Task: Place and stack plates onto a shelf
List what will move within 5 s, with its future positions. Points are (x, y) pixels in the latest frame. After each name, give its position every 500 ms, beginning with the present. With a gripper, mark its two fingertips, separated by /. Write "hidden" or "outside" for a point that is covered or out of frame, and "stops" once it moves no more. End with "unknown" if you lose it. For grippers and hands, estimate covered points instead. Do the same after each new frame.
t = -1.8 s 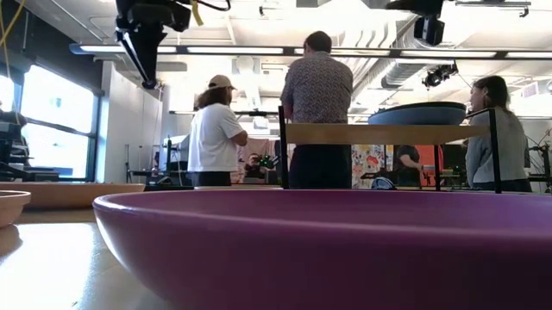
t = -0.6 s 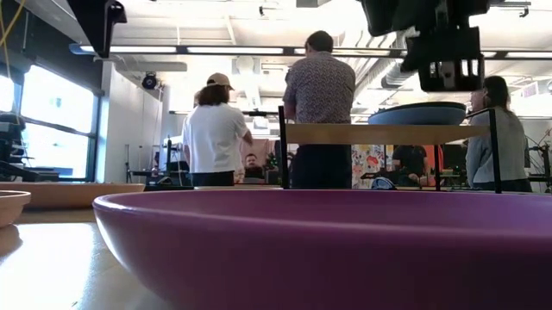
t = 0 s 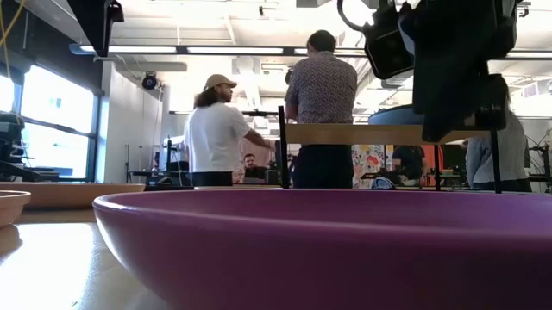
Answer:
purple plate: (354, 248) (354, 248) (354, 248) (354, 248) (363, 221) (378, 176) (383, 50) (379, 34) (392, 45) (399, 42) (403, 34)
robot's left gripper: (104, 56)/(101, 51) (109, 57)/(106, 52) (112, 57)/(109, 53) (112, 57)/(109, 53) (116, 57)/(113, 53) (117, 57)/(114, 53) (117, 57)/(114, 53) (133, 61)/(132, 60) (164, 68)/(165, 69) (175, 73)/(178, 75) (172, 78)/(174, 79)
robot's right gripper: (422, 113)/(428, 133) (423, 135)/(429, 154) (413, 170)/(420, 187) (419, 199)/(426, 214) (434, 217)/(435, 218) (438, 176)/(438, 176) (429, 98)/(429, 98) (427, 63)/(427, 63) (439, 62)/(439, 62) (436, 50)/(436, 50) (437, 34)/(437, 34)

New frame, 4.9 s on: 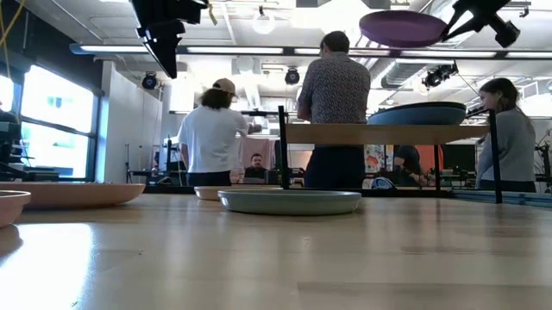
purple plate: (403, 29) (404, 52) (407, 72) (412, 91) (415, 102) (416, 106) (414, 108) (411, 108) stops
blue plate: (417, 116) (417, 116) (417, 116) (417, 116) (417, 116) (417, 116) (414, 116) (411, 116) (408, 116) stops
robot's right gripper: (438, 40)/(438, 40) (447, 37)/(447, 37) (446, 75)/(446, 75) (457, 88)/(457, 88) (455, 97)/(455, 97) (457, 99)/(457, 99) (454, 105)/(454, 105) (454, 107)/(454, 107) (448, 105)/(448, 105) stops

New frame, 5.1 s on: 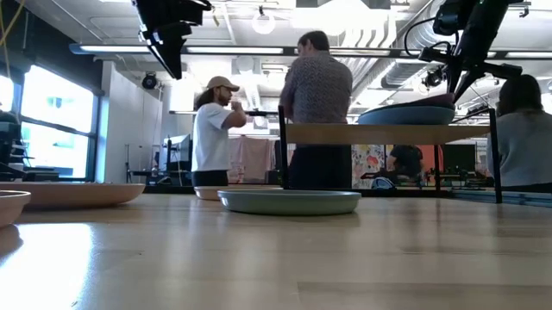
robot's right gripper: (448, 105)/(448, 105) (448, 105)/(448, 105) (445, 104)/(445, 104) (447, 105)/(447, 105) (449, 106)/(449, 106) (442, 104)/(444, 104) (436, 101)/(448, 105) (437, 95)/(449, 100) (418, 59)/(426, 69) outside outside

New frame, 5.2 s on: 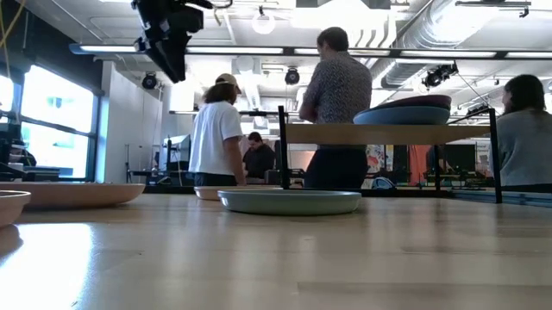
large peach plate: (59, 195) (59, 195) (59, 195) (59, 195) (59, 195) (59, 195) (59, 195) (66, 186) (118, 136) (189, 83) (250, 56)
robot's left gripper: (178, 83)/(183, 81) (145, 81)/(152, 77) (132, 75)/(141, 71) (117, 110)/(128, 107) (108, 152)/(119, 153) (100, 182)/(111, 186) (93, 198)/(101, 203) (81, 195)/(82, 195) (106, 130)/(106, 130) (160, 76)/(160, 76) (207, 51)/(207, 51)

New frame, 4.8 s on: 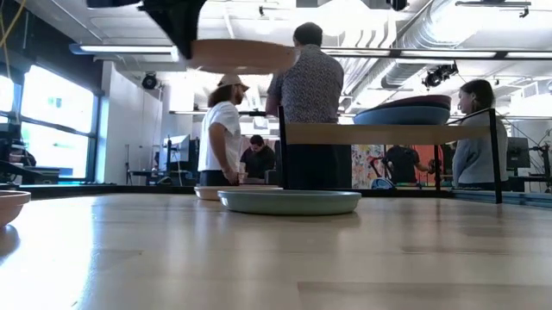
large peach plate: (241, 57) (264, 54) (280, 52) (282, 52) (285, 49) (290, 50) (291, 55) (290, 53) (325, 53) (360, 53) (389, 57)
robot's left gripper: (191, 57)/(191, 57) (219, 54)/(219, 54) (226, 55)/(226, 55) (229, 53)/(229, 53) (233, 51)/(232, 51) (241, 49)/(240, 51) (241, 58)/(239, 61) (242, 54)/(237, 61) (223, 34)/(220, 38) (192, 6)/(192, 7) outside
robot's right gripper: outside (330, 0)/(335, 18) (317, 43)/(325, 58) (319, 48)/(327, 63) (325, 50)/(331, 59) (328, 56)/(329, 56) (329, 56)/(329, 56) (330, 59)/(330, 59) (338, 59)/(338, 59) (391, 49)/(391, 49) (434, 58)/(434, 58)

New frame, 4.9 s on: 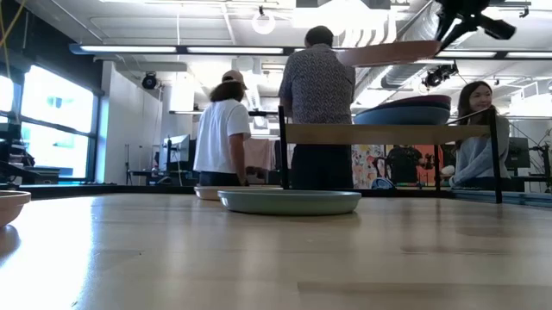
large peach plate: (388, 53) (392, 69) (397, 85) (400, 98) (401, 99) (401, 100) (400, 102) (400, 103) (402, 104) (410, 103) (411, 103)
robot's left gripper: outside outside (175, 6)/(176, 6) (176, 11)/(176, 11) (175, 16)/(176, 17) stops
robot's right gripper: (429, 56)/(429, 56) (439, 71)/(439, 71) (433, 89)/(433, 89) (441, 93)/(441, 93) (441, 93)/(441, 93) (436, 93)/(446, 94) (438, 88)/(449, 90) (443, 96)/(454, 97) (444, 103)/(456, 103) (455, 104)/(467, 103) (436, 93)/(446, 94)

